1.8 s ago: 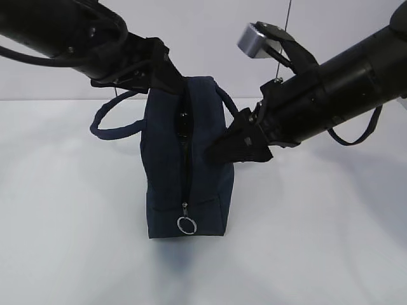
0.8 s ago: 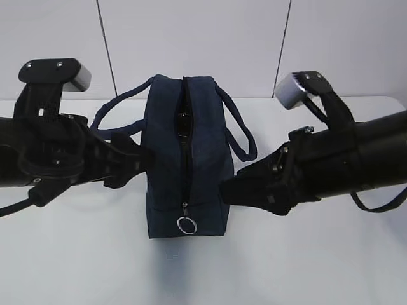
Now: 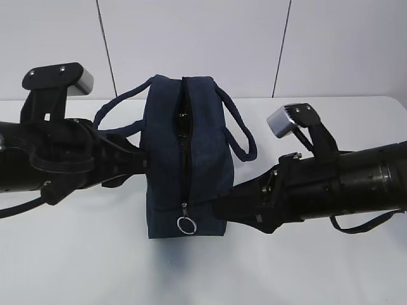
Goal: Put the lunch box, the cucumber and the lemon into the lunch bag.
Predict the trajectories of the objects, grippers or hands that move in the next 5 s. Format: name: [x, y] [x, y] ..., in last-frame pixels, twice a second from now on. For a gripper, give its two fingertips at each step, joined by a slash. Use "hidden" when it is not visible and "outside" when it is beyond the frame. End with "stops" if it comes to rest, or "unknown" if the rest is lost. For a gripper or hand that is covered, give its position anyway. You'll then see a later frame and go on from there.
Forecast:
robot's left gripper: [136, 159]/[150, 160] [144, 161]/[144, 161] [144, 164]/[144, 164] [144, 164]/[144, 164] [145, 167]/[145, 167] stops
robot's right gripper: [211, 211]/[226, 199] [200, 233]/[212, 218] [196, 226]/[205, 206] [197, 240]/[206, 220] [195, 243]/[203, 222] [193, 243]/[201, 222] [195, 243]/[202, 222] [192, 243]/[199, 222] [181, 242]/[188, 221] [184, 244]/[191, 222] [182, 248]/[189, 227]

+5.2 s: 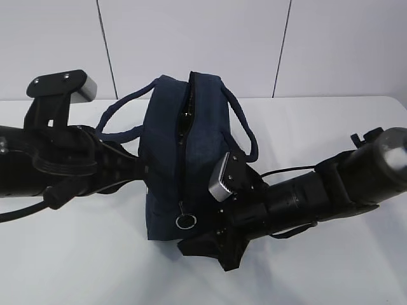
robot's left gripper: [145, 169]/[145, 169] [145, 169]/[145, 169] [145, 170]/[146, 170] [146, 172]/[146, 172] [146, 172]/[146, 172] [146, 173]/[146, 173] [146, 175]/[146, 175] [146, 176]/[146, 176] [147, 182]/[147, 182] [147, 182]/[147, 182] [137, 182]/[158, 183]
robot's right gripper: [179, 248]/[186, 227] [173, 240]/[180, 220] [168, 249]/[175, 229] [166, 246]/[173, 226] [167, 246]/[174, 226] [169, 240]/[172, 230] [173, 235]/[173, 235] [170, 235]/[172, 229] [170, 227]/[170, 227] [170, 228]/[170, 228] [171, 232]/[171, 232]

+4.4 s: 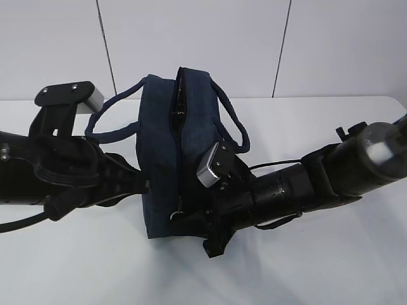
robot's left gripper: [147, 182]/[147, 182] [141, 182]/[153, 183] [137, 174]/[156, 174] [146, 173]/[147, 173] stops
robot's right gripper: [170, 228]/[170, 228] [171, 231]/[171, 231] [171, 233]/[171, 233] [170, 237]/[170, 237] [173, 236]/[173, 236] [180, 234]/[180, 234] [185, 228]/[185, 228] [187, 226]/[187, 226] [185, 218]/[185, 218] [192, 218]/[192, 218] [187, 209]/[187, 209]

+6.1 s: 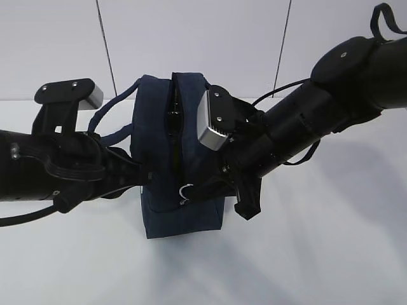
robot's left gripper: [146, 174]/[146, 174] [146, 174]/[146, 174] [144, 177]/[149, 177] [137, 180]/[156, 183] [138, 192]/[157, 197] [146, 189]/[156, 193] [151, 192]/[151, 192] [139, 179]/[161, 188] [144, 176]/[157, 182] [150, 173]/[151, 173] [150, 175]/[151, 175]
robot's right gripper: [190, 197]/[190, 197] [185, 179]/[185, 179] [183, 171]/[183, 171] [182, 161]/[182, 161] [182, 165]/[182, 165] [183, 166]/[183, 166] [184, 165]/[184, 165] [185, 166]/[185, 166] [185, 166]/[185, 166] [185, 167]/[185, 167] [184, 161]/[184, 161]

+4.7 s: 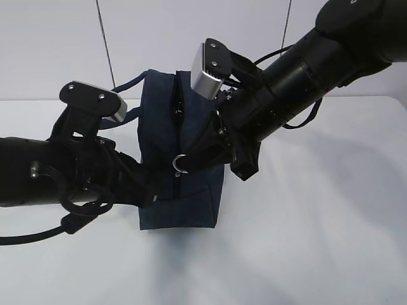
robot's right gripper: [185, 167]/[185, 167] [182, 153]/[182, 153] [180, 135]/[180, 135] [179, 124]/[179, 124] [174, 114]/[174, 114] [170, 101]/[170, 101] [172, 96]/[172, 96] [163, 103]/[163, 103] [181, 94]/[181, 94] [179, 92]/[179, 92] [178, 91]/[178, 91]

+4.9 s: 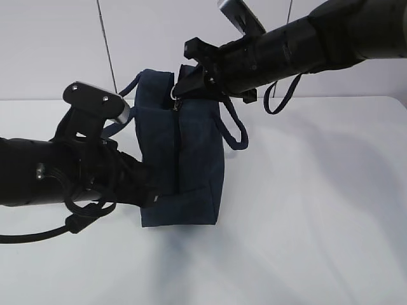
robot's right gripper: [179, 92]/[179, 92] [177, 82]/[177, 82] [173, 87]/[173, 87] [184, 57]/[184, 57] [180, 55]/[180, 55] [176, 56]/[176, 56] [198, 67]/[198, 67] [197, 76]/[197, 76] [193, 79]/[193, 79] [193, 97]/[193, 97] [194, 107]/[194, 107]

